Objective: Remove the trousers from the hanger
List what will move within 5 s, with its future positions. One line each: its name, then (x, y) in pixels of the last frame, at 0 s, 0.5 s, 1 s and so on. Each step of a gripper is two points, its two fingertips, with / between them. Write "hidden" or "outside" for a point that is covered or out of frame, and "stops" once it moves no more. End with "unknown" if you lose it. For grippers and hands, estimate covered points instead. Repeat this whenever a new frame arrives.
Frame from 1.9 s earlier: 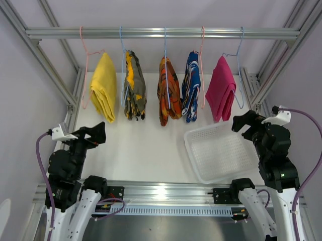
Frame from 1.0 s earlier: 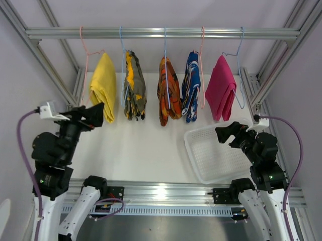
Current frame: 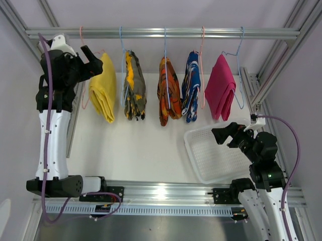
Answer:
yellow trousers: (103, 87) (107, 87) (104, 88) (105, 86) (105, 78) (103, 79) (102, 90) (111, 117) (115, 120) stops
pink wire hanger: (90, 70) (94, 69) (92, 69) (92, 67) (91, 58) (89, 62) (89, 85) (101, 104) (102, 109) stops
robot's left gripper: (82, 69)/(101, 62) (97, 83)/(107, 75) (102, 75)/(104, 69) (104, 73)/(104, 73) (104, 65)/(104, 65) (101, 65)/(101, 65) (105, 91)/(105, 91) (113, 108)/(113, 108) (112, 112)/(112, 112) stops
robot's right gripper: (213, 129)/(227, 130) (212, 129)/(227, 131) (212, 130)/(227, 131) (212, 129)/(226, 131) (212, 129)/(226, 131) (212, 129)/(226, 131) (213, 128)/(227, 128) (211, 102)/(226, 100) (159, 90)/(179, 79) (132, 144)/(151, 129) (122, 153)/(139, 139)

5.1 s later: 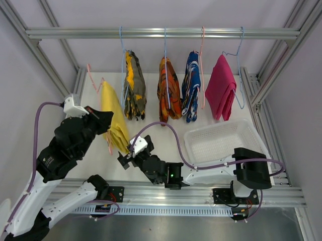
robot's right gripper: (120, 151)/(137, 138) (114, 140)/(131, 129) (114, 138)/(130, 126) (112, 142)/(128, 130) (115, 137)/(131, 126) (114, 134)/(130, 123) (112, 131)/(128, 120) (111, 127)/(124, 118) (112, 125)/(121, 119) (114, 121)/(116, 120) (117, 120)/(119, 118)

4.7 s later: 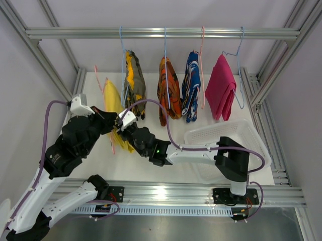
yellow trousers: (117, 117) (119, 121) (122, 124) (125, 123) (127, 119) (155, 127) (182, 135) (202, 143) (212, 145) (223, 145) (235, 141)
pink wire hanger: (107, 109) (104, 109) (103, 109) (106, 111) (108, 126) (108, 128) stops
white plastic basket: (226, 151) (226, 151) (226, 151) (226, 151) (226, 151) (226, 151) (226, 151) (226, 151) (228, 150) (234, 149) (238, 149)
blue wire hanger: (124, 68) (125, 68) (125, 68) (128, 68) (129, 68) (130, 67) (132, 67) (128, 68) stops
robot's left gripper: (116, 113)/(116, 113) (115, 114)/(115, 114) (109, 118)/(109, 118) (113, 123)/(113, 123) (117, 131)/(117, 131) (116, 139)/(116, 139) (113, 139)/(113, 139) (112, 137)/(112, 137) (114, 137)/(114, 137) stops
robot's right gripper: (116, 121)/(118, 120) (118, 120)/(120, 118) (124, 116)/(126, 114) (125, 110)/(128, 108) (120, 107)/(123, 105) (130, 111)/(133, 108) (186, 115)/(189, 114) (218, 123)/(220, 122) (232, 128)/(234, 128) (247, 125)/(249, 125) (260, 120)/(262, 121)

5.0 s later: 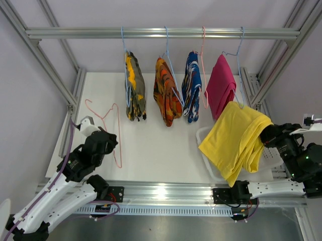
yellow trousers: (236, 141) (261, 138) (261, 145) (239, 146) (222, 147) (222, 147) (221, 147) (220, 148) (205, 151) (180, 150) (170, 149)
white plastic basket: (238, 149) (238, 149) (238, 149) (238, 149) (238, 149) (238, 149) (238, 148) (238, 148) (224, 151) (197, 150) (187, 149)
robot's left gripper: (115, 135)/(115, 135) (115, 136)/(115, 136) (118, 137)/(118, 137) (119, 138)/(119, 138) (119, 139)/(119, 139) (121, 137)/(121, 137) (122, 137)/(122, 137) (122, 137)/(122, 137) (121, 138)/(121, 138) (117, 135)/(117, 135) (114, 136)/(114, 136)
robot's right gripper: (260, 120)/(262, 120) (282, 119)/(284, 119) (284, 127)/(286, 128) (245, 128)/(263, 129) (245, 125)/(252, 125) (229, 131)/(232, 131) (223, 127)/(224, 127) (216, 145)/(216, 145) (199, 151)/(199, 151) (174, 150)/(174, 150) (160, 146)/(160, 146)

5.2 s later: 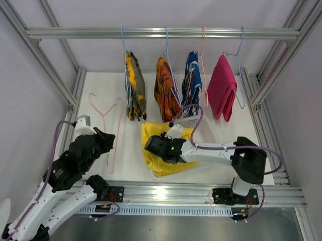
pink wire hanger: (109, 128) (102, 121) (100, 96) (99, 72) (97, 62) (98, 66) (101, 65) (97, 66) stops
robot's left gripper: (114, 135)/(114, 135) (107, 128)/(107, 128) (106, 103)/(106, 103) (103, 74)/(103, 74) (102, 71)/(102, 71) (101, 78)/(104, 77) (92, 89)/(104, 86) (88, 71)/(101, 69) (119, 70)/(128, 67) (135, 71)/(137, 70) (140, 70)/(140, 70)
robot's right gripper: (160, 145)/(162, 146) (165, 142)/(173, 145) (170, 155)/(179, 154) (170, 162)/(179, 160) (171, 163)/(179, 161) (171, 164)/(179, 162) (170, 167)/(179, 165) (168, 168)/(178, 166) (167, 168)/(177, 165) (168, 169)/(178, 165) (170, 169)/(180, 166)

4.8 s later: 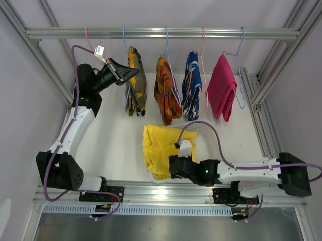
grey and yellow camouflage trousers: (136, 83) (138, 79) (136, 84) (129, 82) (127, 93) (126, 103) (129, 104) (131, 105) (131, 105) (129, 105) (127, 103)
blue wire hanger: (127, 67) (128, 61) (126, 65) (119, 72) (117, 85) (116, 97) (118, 98) (119, 99) (118, 99) stops
robot's left gripper: (140, 70)/(140, 70) (141, 63)/(141, 63) (140, 66)/(140, 66) (135, 72)/(135, 72) (128, 87)/(128, 87) (126, 98)/(126, 98) stops
robot's right gripper: (169, 169)/(180, 166) (169, 169)/(179, 166) (165, 162)/(177, 159) (162, 148)/(175, 142) (145, 124)/(159, 117) (130, 117)/(143, 110) (123, 119)/(136, 111) (122, 120)/(135, 112) (124, 122)/(136, 114) (125, 119)/(137, 110) (122, 112)/(135, 104)

